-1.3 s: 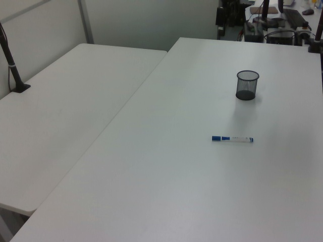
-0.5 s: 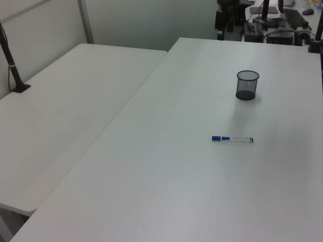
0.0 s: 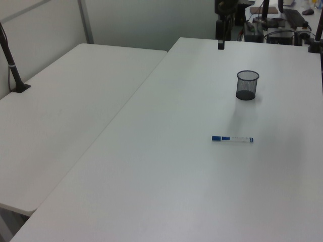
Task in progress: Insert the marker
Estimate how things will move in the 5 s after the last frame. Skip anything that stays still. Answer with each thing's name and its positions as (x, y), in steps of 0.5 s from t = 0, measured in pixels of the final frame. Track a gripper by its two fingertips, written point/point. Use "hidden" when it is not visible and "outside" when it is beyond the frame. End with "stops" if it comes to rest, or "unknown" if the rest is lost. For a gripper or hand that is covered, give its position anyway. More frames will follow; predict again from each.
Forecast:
blue and white marker: (232, 139) (232, 139) (232, 139) (232, 139) (232, 139) (232, 139) (227, 128) (225, 83) (226, 58) (234, 57) (240, 61)
gripper: (227, 41)/(221, 49) (224, 52)/(220, 61) (221, 82)/(223, 91) (219, 113)/(222, 122) (221, 132)/(224, 141) (222, 139)/(222, 142) (219, 135)/(219, 137) (214, 80)/(214, 82) (219, 49)/(218, 51) (226, 53)/(225, 54) (235, 56)/(234, 58)

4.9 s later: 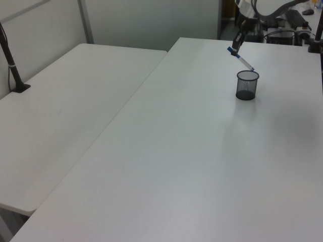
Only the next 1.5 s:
blue and white marker: (241, 59) (241, 72) (245, 82) (245, 82)
gripper: (234, 54)/(233, 55) (232, 63)/(231, 65) (239, 59)/(234, 66) (241, 40)/(235, 48)

